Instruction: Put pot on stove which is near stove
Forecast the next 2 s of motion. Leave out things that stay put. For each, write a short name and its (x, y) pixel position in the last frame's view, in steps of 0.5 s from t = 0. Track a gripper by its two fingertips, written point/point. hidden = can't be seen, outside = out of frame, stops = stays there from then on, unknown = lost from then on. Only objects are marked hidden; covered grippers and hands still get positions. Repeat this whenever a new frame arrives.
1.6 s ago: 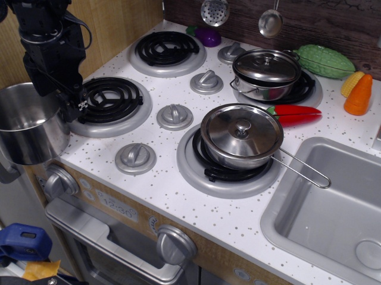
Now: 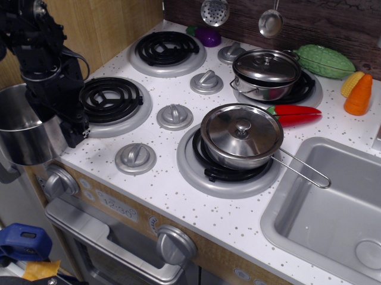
tall open steel pot: (32, 123) (35, 127) (32, 122) (36, 104) (54, 95)
black robot gripper: (73, 146)/(45, 121) (64, 145)/(56, 137) (58, 147)/(54, 141) (63, 130)/(59, 125) (82, 122)/(77, 117)

